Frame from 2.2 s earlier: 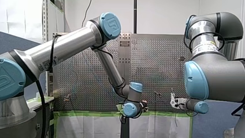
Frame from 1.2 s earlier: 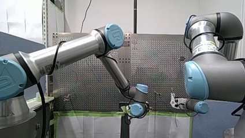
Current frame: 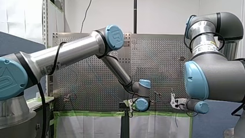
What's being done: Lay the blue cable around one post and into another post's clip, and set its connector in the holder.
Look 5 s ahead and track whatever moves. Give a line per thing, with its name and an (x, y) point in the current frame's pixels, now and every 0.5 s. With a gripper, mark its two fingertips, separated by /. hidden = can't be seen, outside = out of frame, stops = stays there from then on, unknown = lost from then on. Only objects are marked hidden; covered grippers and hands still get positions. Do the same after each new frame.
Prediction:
left gripper: (149, 99)/(149, 103) (148, 98)/(147, 102) (149, 98)/(149, 102) (151, 97)/(151, 101) (149, 97)/(149, 101) (148, 97)/(148, 100) (147, 97)/(147, 100) (147, 97)/(147, 100) (146, 96)/(146, 99) stops
right gripper: (173, 99)/(173, 101) (175, 99)/(175, 101) (178, 99)/(178, 101) (181, 98)/(181, 100) stops

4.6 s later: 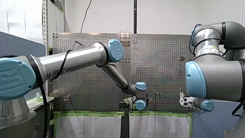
left gripper: (145, 96)/(145, 99) (145, 95)/(145, 98) (144, 95)/(144, 97) (143, 94)/(143, 97) (142, 94)/(142, 96) (143, 94)/(143, 96) (144, 94)/(144, 96) (145, 95)/(144, 97) (146, 94)/(146, 96) stops

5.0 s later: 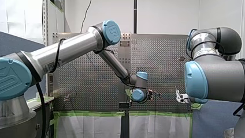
blue cable with connector: (107, 86) (107, 86) (108, 83) (109, 79) (110, 76) (111, 74) (111, 74) (110, 74) (110, 77) (109, 80) (109, 82)
left gripper: (147, 92)/(147, 94) (147, 92)/(147, 94) (144, 88)/(143, 90) (140, 83)/(140, 85) (135, 79)/(135, 81) (128, 74)/(128, 76) (121, 70)/(120, 72) (113, 67)/(113, 69) (106, 62)/(105, 64) (98, 58)/(98, 60) (91, 56)/(90, 57)

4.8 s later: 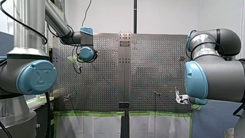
left gripper: (94, 56)/(93, 58) (87, 56)/(86, 57) (81, 56)/(80, 57) (74, 56)/(73, 57) (75, 56)/(74, 57) (76, 57)/(74, 58) (75, 58)/(74, 59) stops
right gripper: (178, 96)/(178, 98) (177, 96)/(177, 98) (177, 96)/(177, 98) (177, 96)/(177, 98) (177, 96)/(177, 98) (177, 96)/(177, 98) (177, 96)/(177, 98) (177, 96)/(177, 98) (177, 96)/(177, 97) (176, 91)/(176, 93) (174, 83)/(174, 85)

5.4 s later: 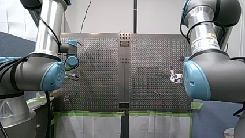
blue cable with connector: (111, 81) (114, 76) (117, 71) (117, 71) stops
right gripper: (173, 77)/(173, 79) (172, 70)/(172, 72) (175, 63)/(175, 65) (178, 61)/(178, 63) (179, 59)/(179, 61) (179, 57)/(179, 59) (180, 56)/(180, 58) (181, 56)/(181, 58) (182, 57)/(182, 59) (181, 58)/(181, 59) (180, 58)/(180, 59)

